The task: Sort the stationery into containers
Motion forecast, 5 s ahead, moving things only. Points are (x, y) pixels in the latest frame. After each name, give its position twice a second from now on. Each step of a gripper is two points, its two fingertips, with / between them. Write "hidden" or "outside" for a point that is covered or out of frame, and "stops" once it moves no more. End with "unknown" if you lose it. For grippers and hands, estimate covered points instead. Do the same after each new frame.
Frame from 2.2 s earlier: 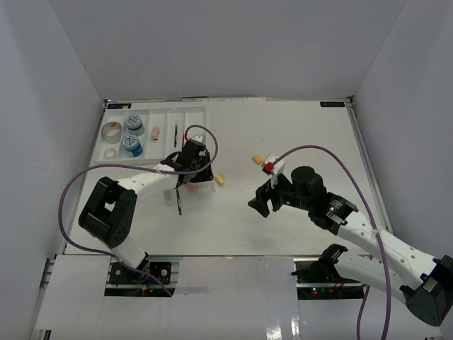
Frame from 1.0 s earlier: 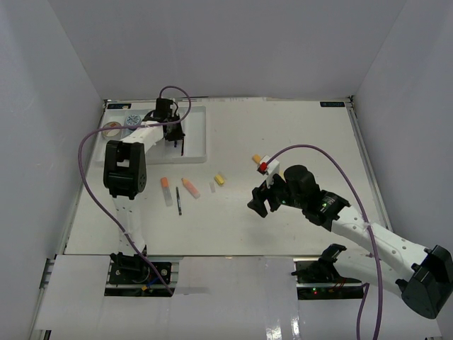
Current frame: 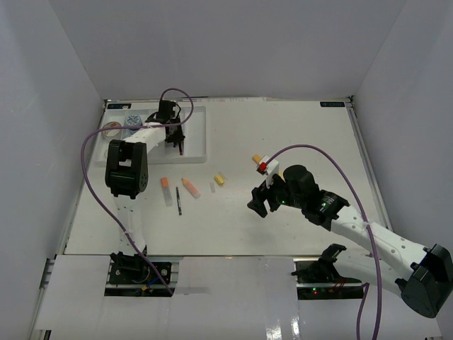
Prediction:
red pen: (180, 143) (180, 143) (190, 146) (205, 153) (210, 155) (211, 156) (214, 160) (216, 165) (218, 168) stops
robot's left gripper: (178, 140)/(182, 139) (179, 140)/(180, 140) (183, 123)/(184, 123) (207, 143)/(208, 143) (212, 150)/(212, 151) (213, 152)/(213, 153) (213, 153)/(213, 154) (211, 150)/(216, 156) (215, 155)/(218, 161) (219, 160)/(220, 161) (221, 162)/(221, 163)
robot's right gripper: (247, 205)/(259, 191) (247, 204)/(259, 190) (247, 203)/(258, 189) (232, 194)/(243, 181) (210, 180)/(219, 166) (201, 172)/(208, 160) (203, 166)/(203, 164) (210, 172)/(211, 170) (212, 175)/(213, 174) (212, 178)/(213, 176) (211, 181)/(213, 175)

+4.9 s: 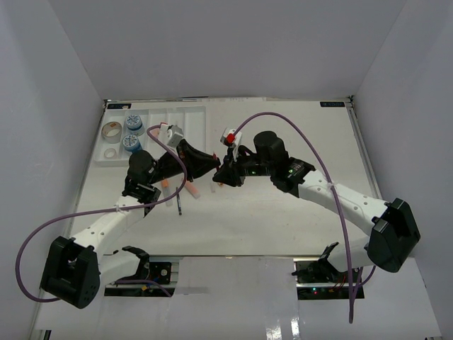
red pen: (217, 169) (217, 170) (229, 172) (244, 174) (256, 177) (263, 182) stops
robot's left gripper: (220, 161)/(221, 162) (221, 162)/(221, 163) (220, 162)/(221, 164) (204, 154)/(217, 161) (201, 172)/(216, 168) (204, 187)/(215, 185) (209, 187)/(213, 187) (214, 197)/(217, 199) (208, 200)/(218, 203) (207, 202)/(217, 205) (206, 203)/(215, 206)
robot's right gripper: (212, 179)/(213, 176) (209, 180)/(211, 174) (209, 179)/(210, 177) (232, 177)/(233, 175) (248, 183)/(249, 182) (254, 186)/(255, 185) stops

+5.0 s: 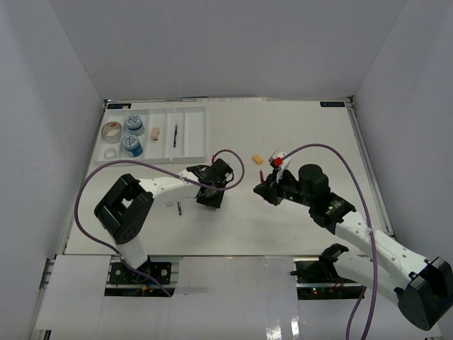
red pen: (263, 184) (263, 184) (263, 185) (263, 185) (263, 185) (263, 185) (263, 186) (257, 187) (246, 185) (235, 178) (231, 172)
clear pen cap: hidden hidden hidden hidden hidden hidden (222, 195) hidden hidden (226, 145) (227, 145)
robot's left gripper: (207, 204)/(216, 206) (203, 200)/(211, 202) (204, 194)/(212, 195) (199, 195)/(217, 196) (209, 194)/(225, 193) (215, 195)/(226, 195) (220, 196)/(223, 196) (227, 173)/(229, 173) (227, 138)/(230, 138) (224, 139)/(226, 140) (226, 141)/(228, 142)
robot's right gripper: (254, 189)/(255, 187) (254, 189)/(255, 187) (254, 189)/(255, 188) (254, 189)/(255, 188) (254, 189)/(255, 187) (254, 189)/(255, 187) (254, 190)/(256, 189) (251, 195)/(252, 194) (235, 191)/(236, 189) (223, 184)/(224, 183) (220, 178)/(221, 177)

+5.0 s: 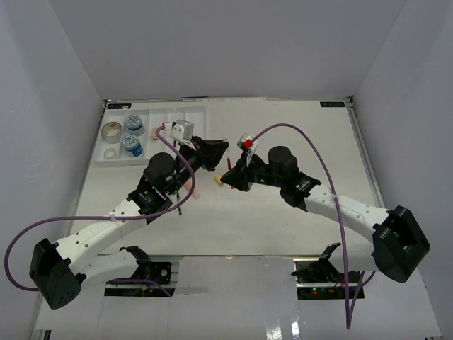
red pen: (231, 173) (229, 169) (229, 168) (230, 167) (231, 165) (232, 162) stops
robot's left gripper: (225, 141)/(228, 142) (227, 142)/(229, 143) (228, 143)/(230, 144) (228, 145)/(230, 146) (228, 144)/(230, 145) (223, 143)/(234, 149) (222, 143)/(237, 154) (219, 111)/(234, 127) (229, 125)/(239, 139) (233, 130)/(241, 140) (237, 134)/(240, 139)
robot's right gripper: (220, 179)/(221, 177) (219, 175)/(220, 173) (219, 173)/(220, 171) (220, 173)/(221, 171) (221, 171)/(222, 169) (221, 167)/(222, 166) (224, 165)/(225, 163) (224, 168)/(224, 166) stops

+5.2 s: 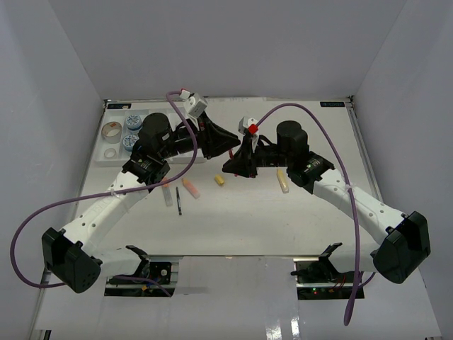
robot's left gripper: (238, 137)/(240, 140) (238, 139)/(241, 144) (234, 132)/(241, 142) (235, 127)/(239, 133) (237, 130)/(239, 132) (239, 133)/(240, 134) (239, 135)/(240, 136) (237, 137)/(238, 138) (237, 138)/(238, 139) (237, 136)/(238, 137) (239, 143)/(240, 144)

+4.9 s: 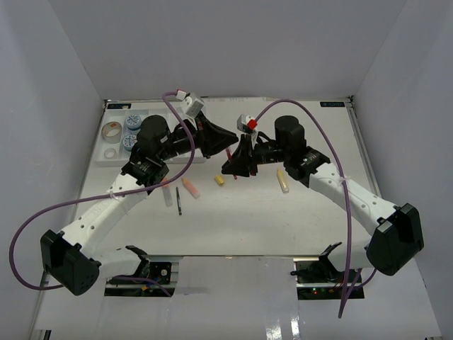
red pen: (231, 161) (218, 150) (180, 133) (174, 137) (177, 140) (178, 141) (178, 141) (178, 141) (178, 141) hidden hidden
clear pen cap: (227, 148) (216, 137) (179, 121) (175, 125) (179, 130) (180, 131) (180, 131) (180, 131) (180, 131) hidden hidden
black pen: (178, 201) (178, 201) (178, 201) (178, 201) (178, 201) (178, 201) (178, 201) (178, 201) (180, 201) (192, 185) (209, 163)
robot's left gripper: (238, 137)/(238, 138) (229, 129)/(230, 130) (178, 110)/(180, 111) (175, 113)/(177, 113) (167, 117)/(184, 115) (156, 147)/(176, 140) (173, 197)/(183, 194) (175, 202)/(183, 200) (179, 203)/(181, 202) (192, 193)/(193, 193) (209, 165)/(210, 165)
robot's right gripper: (221, 170)/(222, 166) (231, 195)/(236, 179) (242, 204)/(251, 187) (243, 208)/(253, 191) (245, 207)/(256, 191) (251, 201)/(265, 186) (252, 205)/(267, 192) (252, 207)/(267, 193) (252, 209)/(266, 195) (251, 210)/(264, 196) (243, 181)/(256, 166)

